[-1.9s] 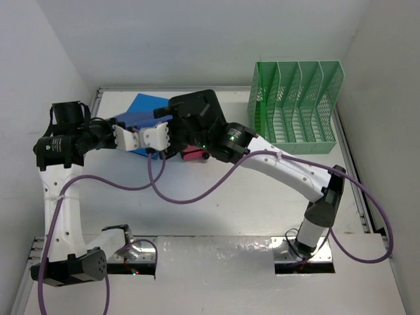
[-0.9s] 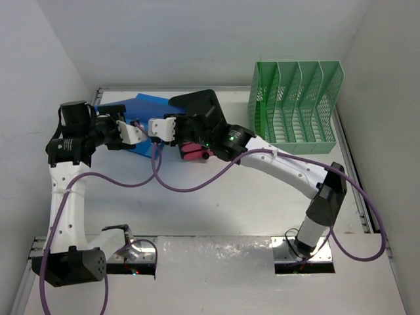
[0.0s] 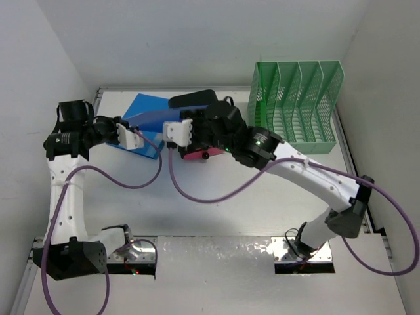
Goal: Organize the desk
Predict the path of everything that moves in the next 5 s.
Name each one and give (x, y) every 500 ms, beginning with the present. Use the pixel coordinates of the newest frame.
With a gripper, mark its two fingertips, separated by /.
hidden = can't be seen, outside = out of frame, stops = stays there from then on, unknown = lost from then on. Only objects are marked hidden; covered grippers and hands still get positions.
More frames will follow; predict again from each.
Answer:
dark blue translucent folder: (167, 120) (168, 120) (173, 117) (177, 115) (177, 115) (176, 114) (172, 121) (171, 122) (171, 115) (185, 99) (187, 96)
robot's left gripper: (128, 122)/(128, 123) (121, 124)/(122, 125) (124, 117)/(124, 118) (129, 115)/(129, 116) (128, 115)/(128, 116) (127, 117)/(127, 118) (129, 127)/(129, 128) (131, 127)/(131, 128) (134, 112)/(135, 141) (117, 82)/(136, 110) (93, 67)/(125, 85)
robot's right gripper: (184, 131)/(185, 112) (186, 114)/(188, 85) (190, 131)/(188, 101) (209, 137)/(210, 104) (182, 136)/(182, 101) (175, 136)/(169, 113) (177, 128)/(176, 118) (169, 124)/(169, 122) (171, 122)/(171, 120) (183, 102)/(184, 100) (196, 104)/(197, 102)

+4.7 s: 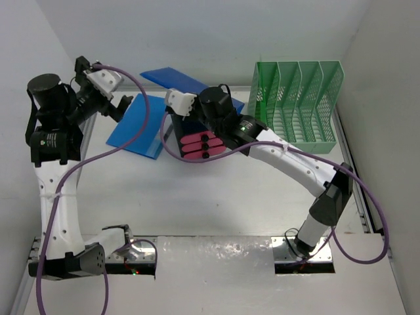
dark blue translucent folder: (192, 92) (194, 85) (235, 28) (298, 36) (297, 47) (294, 67) (292, 91) (291, 94) (291, 92) (295, 81) (294, 79)
robot's left gripper: (107, 71)/(133, 96) (91, 73)/(123, 88) (97, 82)/(127, 95) (99, 87)/(128, 98) (102, 92)/(130, 103) (104, 95)/(131, 105) (106, 93)/(133, 104) (108, 93)/(134, 105) stops
robot's right gripper: (197, 99)/(198, 97) (195, 97)/(196, 95) (238, 42)/(241, 41) (301, 44)/(304, 43) (301, 61)/(304, 61) (299, 82)/(301, 82) (290, 99)/(299, 98) (290, 94)/(300, 93) (297, 78)/(297, 78) (301, 71)/(302, 71) (302, 78)/(302, 78)

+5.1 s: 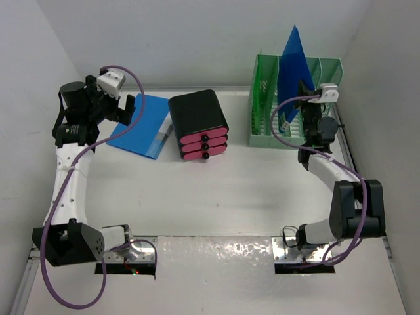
dark blue translucent folder: (294, 79) (294, 98) (293, 97) (295, 98) (287, 98) (282, 100) stops
light blue folder: (143, 125) (143, 125) (143, 125) (143, 125) (143, 125) (143, 125) (143, 125) (143, 124) (141, 125) (138, 131) (133, 139)
robot's left gripper: (110, 94)/(135, 107) (110, 96)/(135, 109) (111, 98)/(135, 111) (130, 130)/(145, 139) (131, 141)/(142, 152) (137, 144)/(144, 156) (143, 145)/(148, 157) (144, 147)/(146, 152) (144, 151)/(144, 152) (141, 152)/(141, 153) (133, 153)/(133, 154)
robot's right gripper: (301, 79)/(302, 79) (299, 100)/(299, 100) (286, 101)/(311, 101) (305, 94)/(332, 100) (288, 108)/(311, 108) (273, 111)/(298, 107) (272, 113)/(297, 109) (266, 113)/(290, 108) (258, 121)/(281, 114) (249, 129)/(269, 117) (209, 173)/(213, 150)

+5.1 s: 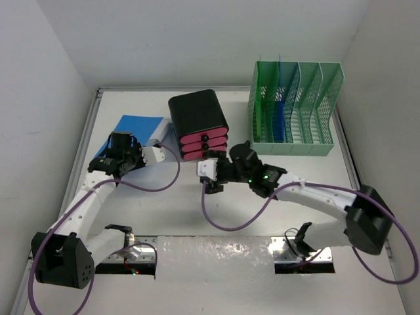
light blue folder: (133, 140) (132, 145) (132, 146) (131, 151) (132, 159) (131, 161) (129, 161) (125, 155) (115, 142) (198, 73) (286, 16)
robot's left gripper: (133, 158)/(133, 158) (132, 162)/(133, 163) (134, 166)/(134, 167) (133, 168)/(134, 168) (131, 176)/(131, 177) (132, 178)/(132, 179) (132, 176)/(132, 177) (124, 137)/(132, 149) (56, 65)/(99, 76) (34, 64)/(80, 63) (90, 92)/(123, 96)
robot's right gripper: (202, 182)/(202, 159) (167, 181)/(166, 159) (175, 181)/(178, 159) (161, 174)/(162, 153) (161, 179)/(163, 158) (155, 173)/(157, 152) (143, 162)/(143, 157) (145, 159)/(146, 156) (140, 149)/(141, 146) (168, 57)/(170, 55) (298, 4)/(302, 3)

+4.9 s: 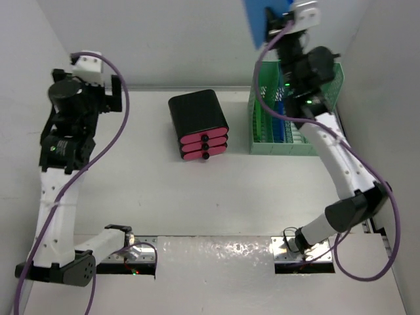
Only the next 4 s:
light blue folder: (270, 14) (338, 29) (331, 57) (327, 75) (321, 84) (311, 95) (304, 100) stops
robot's left gripper: (78, 84)/(114, 88) (105, 105)/(134, 111) (110, 109)/(138, 116) (111, 109)/(139, 116) (112, 111)/(139, 118) (113, 110)/(140, 118) (116, 114)/(142, 121) (124, 141)/(148, 147) (120, 150)/(143, 154)
robot's right gripper: (267, 7)/(271, 6) (339, 34)/(343, 34) (332, 72)/(335, 72) (330, 89)/(333, 90) (321, 103)/(324, 104) (312, 105)/(315, 105) (303, 106)/(329, 106) (299, 154)/(322, 161) (304, 161)/(323, 174)

